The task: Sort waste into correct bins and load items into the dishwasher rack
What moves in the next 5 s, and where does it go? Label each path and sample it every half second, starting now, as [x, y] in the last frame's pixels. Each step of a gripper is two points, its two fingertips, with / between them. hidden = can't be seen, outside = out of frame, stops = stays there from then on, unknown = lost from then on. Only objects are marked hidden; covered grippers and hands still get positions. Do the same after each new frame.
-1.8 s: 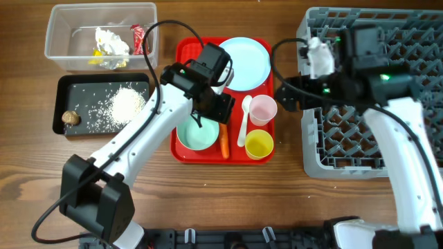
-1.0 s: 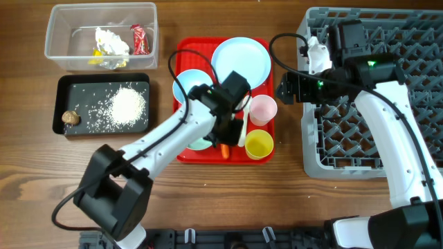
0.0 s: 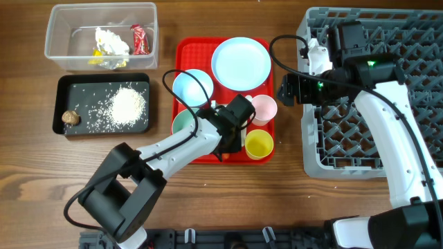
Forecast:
orange carrot: [224, 136] [223, 136] [220, 129] [214, 113] [162, 102] [102, 103] [101, 107] [98, 109] [98, 109] [102, 111] [102, 112]
robot's left gripper: [219, 145]/[230, 144] [222, 144]/[226, 143] [223, 144]/[225, 143] [230, 119]/[233, 119] [162, 99]/[165, 98] [105, 110]/[108, 108] [106, 114]/[109, 111] [102, 116]/[104, 114] [101, 117]/[105, 113] [99, 119]/[107, 111] [98, 111]/[111, 100]

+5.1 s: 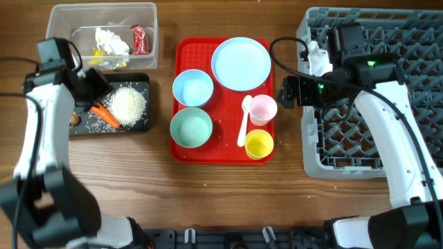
green bowl: [191, 127] [191, 127] [191, 127] [191, 127] [191, 127] [191, 127] [192, 128] [196, 124] [246, 52] [330, 11] [349, 13]
robot's left gripper: [97, 99]/[112, 87] [145, 87]/[177, 81] [163, 89]/[196, 88] [114, 77]/[148, 67] [80, 85]/[112, 68] stops
robot's right gripper: [278, 99]/[310, 99] [278, 98]/[310, 99] [277, 93]/[308, 93] [241, 93]/[270, 86] [191, 114]/[217, 103] [198, 124]/[219, 120] [211, 126]/[212, 126] [218, 125]/[219, 125] [272, 56]/[272, 56] outside [355, 8]/[355, 8]

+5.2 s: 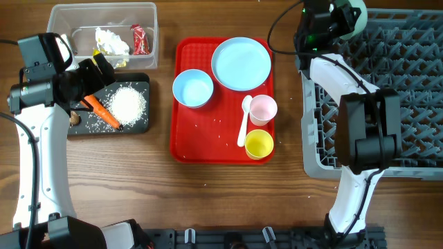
green bowl: [349, 17] [333, 22] [323, 26] [319, 31] [317, 38] stops
light blue bowl: [192, 88] [192, 88] [192, 88] [192, 88] [192, 88] [192, 88] [192, 88] [192, 88] [192, 88] [193, 90] [225, 73]
robot's right gripper: [360, 10]/[361, 10] [351, 17]/[352, 17] [325, 23]/[345, 13] [316, 30]/[337, 17] [293, 33]/[315, 22] [257, 40]/[283, 28] [205, 74]/[218, 72] [208, 93]/[217, 93] [210, 93]/[215, 93] [210, 94]/[213, 94] [233, 89]/[233, 89]

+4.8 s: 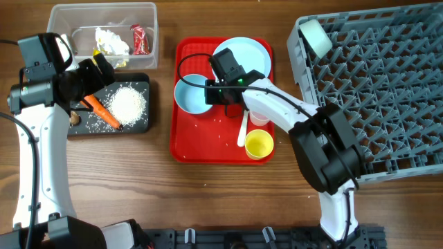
light blue bowl: [194, 94] [273, 42] [370, 43] [357, 54] [350, 59] [349, 63] [350, 67] hidden hidden hidden hidden
robot's right gripper: [213, 94]/[213, 95] [316, 41]/[317, 41] [380, 47]/[380, 47] [366, 55]/[366, 55] [358, 58]/[358, 58] [362, 65]/[363, 65] [355, 71]/[355, 71] [321, 92]/[350, 77] [298, 92]/[332, 79] [240, 66]/[268, 59] [242, 67]/[263, 71]

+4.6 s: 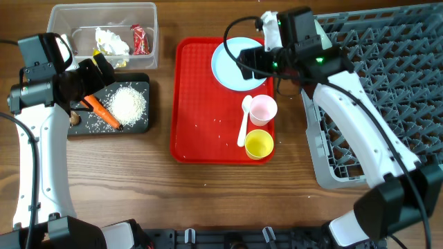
light blue plate: [241, 64] [241, 65] [241, 65] [241, 66] [241, 66] [241, 66] [241, 66] [241, 66] [241, 66] [240, 64] [230, 71]
robot's right gripper: [238, 60]/[265, 55] [243, 71]/[261, 76] [249, 78]/[258, 82] [246, 71]/[254, 73] [235, 73]/[245, 74] [223, 77]/[234, 76] [240, 88]/[251, 88] [250, 84]/[261, 86] [249, 81]/[259, 84] [249, 85]/[258, 87] [249, 86]/[254, 88]

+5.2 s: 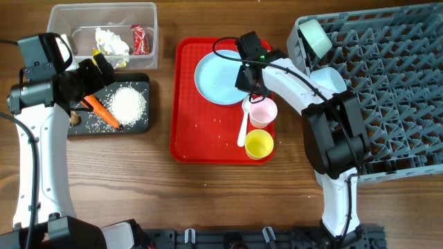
light blue plate: [224, 77] [229, 65] [234, 53] [297, 29] [356, 22] [368, 37] [360, 43] [357, 47] [358, 48] [362, 47] [365, 44]
robot's right gripper: [250, 86]/[253, 87] [251, 82]/[252, 82] [266, 49]/[267, 49] [333, 19]/[333, 19] [422, 23]/[423, 23] [415, 28]/[416, 28] [403, 29]/[404, 29] [387, 30]/[416, 25] [389, 21]/[426, 21] [305, 40]/[342, 35] [259, 86]/[289, 83]

